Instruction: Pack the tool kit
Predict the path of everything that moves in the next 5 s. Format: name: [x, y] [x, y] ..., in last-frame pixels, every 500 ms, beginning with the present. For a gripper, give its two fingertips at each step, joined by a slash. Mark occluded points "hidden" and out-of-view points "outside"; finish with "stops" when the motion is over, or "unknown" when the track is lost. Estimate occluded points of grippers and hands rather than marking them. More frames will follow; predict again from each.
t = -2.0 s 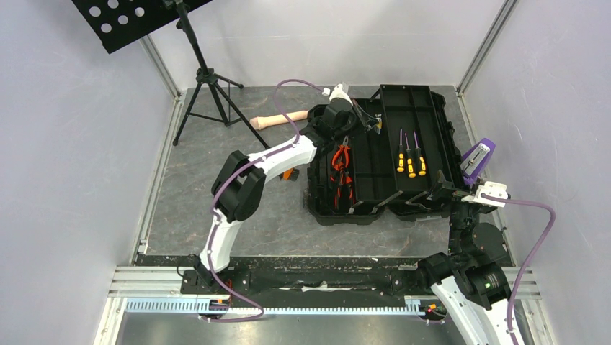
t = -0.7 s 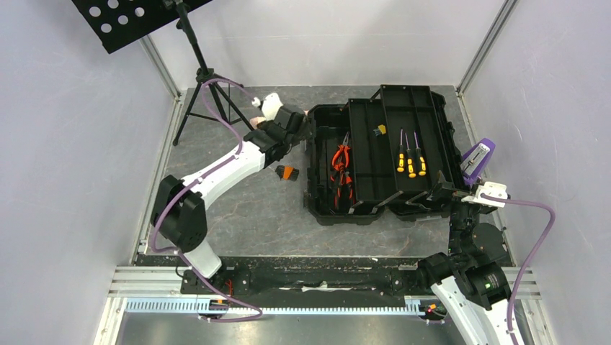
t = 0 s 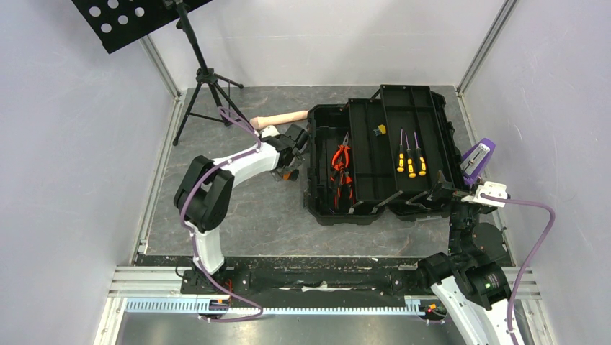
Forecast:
orange hex key set: [287, 172] [285, 173] [271, 171] [264, 170] [264, 170] [264, 169] [264, 169] [269, 166] [291, 150] [332, 152] [332, 172]
robot's left gripper: [281, 174]/[294, 164] [280, 178]/[289, 171] [253, 179]/[263, 170] [254, 169]/[271, 159] [256, 172]/[272, 164] [257, 171]/[271, 165] [259, 172]/[270, 167] [262, 168]/[273, 162] [284, 150]/[292, 144] [335, 143]/[343, 138] [369, 150]/[373, 147]

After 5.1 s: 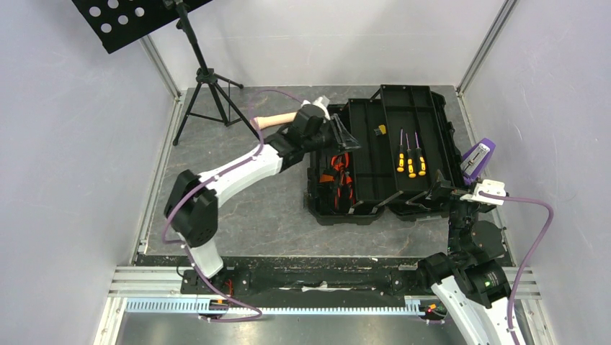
orange hex key set: [327, 179] [327, 179] [327, 179] [327, 179] [327, 179] [331, 175] [341, 160] [358, 141] [374, 151] [383, 156] [383, 158]
robot's left gripper: [353, 148]/[359, 145] [327, 164]/[340, 163] [326, 171]/[337, 172] [324, 176]/[335, 177] [327, 175]/[332, 176] [327, 167]/[327, 167] [328, 151]/[328, 151] [358, 135]/[358, 135] [378, 148]/[378, 148] [375, 151]/[386, 144] [340, 136]/[358, 130]

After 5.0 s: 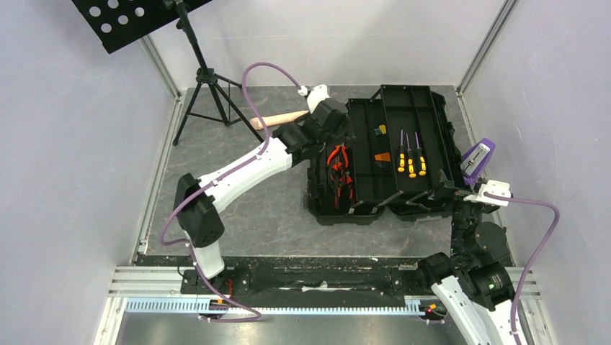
black toolbox: [384, 155] [381, 156] [378, 157] [362, 158] [359, 158] [359, 158] [361, 158] [372, 158] [377, 157] [375, 158] [374, 161]
yellow hex key set: [380, 130] [376, 130] [373, 130] [354, 131] [350, 132] [349, 132] [346, 132] hidden hidden hidden hidden
orange hex key set: [383, 158] [379, 159] [376, 159] [357, 160] [353, 160] [352, 160] [349, 160] hidden hidden hidden hidden
robot's left gripper: [331, 135]/[350, 130] [297, 155]/[315, 153] [309, 161]/[315, 160] [288, 167]/[293, 165] [284, 168]/[290, 166] [285, 168]/[290, 167] [288, 169]/[293, 167] [310, 176]/[315, 174] [328, 177]/[332, 175] [330, 179]/[334, 176] [328, 183]/[336, 177]
robot's right gripper: [441, 169]/[477, 175] [436, 158]/[473, 161] [421, 117]/[457, 116] [437, 118]/[466, 119] [414, 142]/[431, 143] [416, 146]/[420, 146] [415, 130]/[419, 129] [411, 121]/[415, 118] [374, 122]/[376, 119] [372, 133]/[373, 129] [371, 137]/[373, 134]

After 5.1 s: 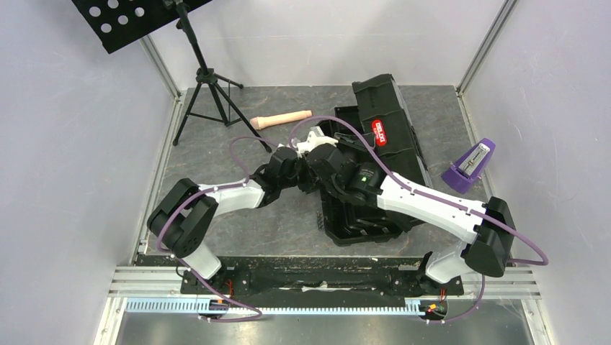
black toolbox: [374, 162] [374, 163] [363, 169] [359, 171] [358, 172] [356, 169] [353, 166] stops
robot's left gripper: [328, 183]/[336, 176] [328, 184]/[335, 176] [317, 185]/[325, 176] [289, 183]/[299, 175] [312, 189]/[324, 184] [284, 180]/[296, 173] [279, 178]/[293, 171] [276, 165]/[291, 161] [283, 164]/[298, 166] [278, 162]/[292, 161] [295, 189]/[309, 192]
robot's right gripper: [370, 137]/[372, 134] [358, 141]/[361, 138] [325, 156]/[332, 146] [332, 150]/[356, 132] [381, 152]/[405, 146] [368, 143]/[381, 136] [358, 137]/[367, 126] [355, 137]/[364, 125] [356, 135]/[364, 124] [353, 127]/[375, 104] [353, 190]/[373, 167]

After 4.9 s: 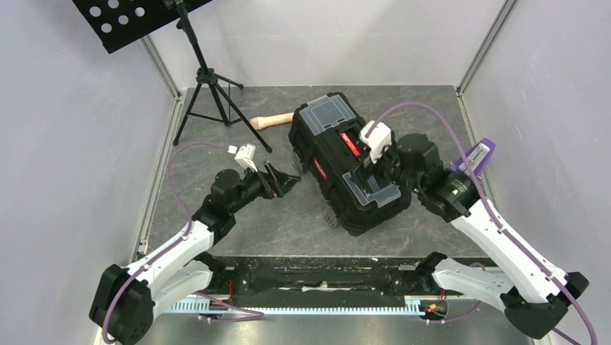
black toolbox: [350, 163] [352, 163] [353, 162] [353, 162] [353, 162] [355, 161] [359, 155] [362, 153] [366, 152] stops
robot's left gripper: [285, 178]/[299, 177] [304, 193]/[317, 200] [319, 199]/[331, 209] [335, 202]/[341, 213] [337, 202]/[342, 212] [337, 201]/[341, 209] [347, 195]/[350, 202] [354, 194]/[357, 198] [356, 194]/[360, 197] stops
robot's right gripper: [352, 175]/[373, 152] [354, 183]/[376, 163] [372, 158]/[399, 142] [366, 176]/[388, 154] [357, 183]/[375, 158] [356, 177]/[378, 155] [367, 161]/[393, 144] [368, 176]/[391, 155] [356, 211]/[362, 195] [357, 215]/[360, 208] [361, 207]/[361, 207]

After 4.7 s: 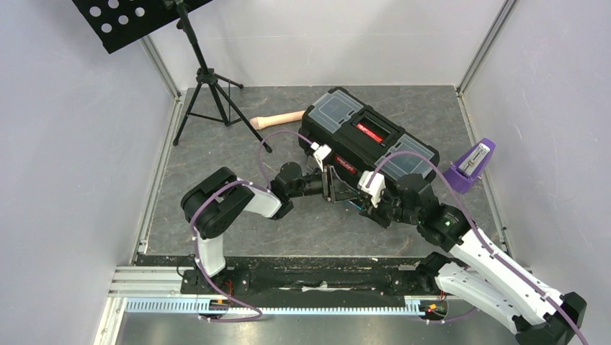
robot's left gripper: [358, 193]/[361, 195] [354, 173]/[358, 177] [349, 183]/[356, 192] [360, 191]/[366, 198] [363, 188]/[368, 193] [363, 188]/[368, 192] [363, 188]/[368, 192] [363, 188]/[368, 192] [363, 188]/[368, 192] [359, 185]/[367, 192] [358, 187]/[366, 193]
robot's right gripper: [360, 209]/[360, 209] [362, 206]/[362, 206] [369, 197]/[369, 197] [373, 192]/[373, 192] [376, 193]/[382, 189] [382, 177]/[385, 175] [377, 184]/[377, 184] [375, 182]/[377, 181] [375, 179]/[375, 179] [371, 188]/[371, 188] [373, 184]/[374, 184]

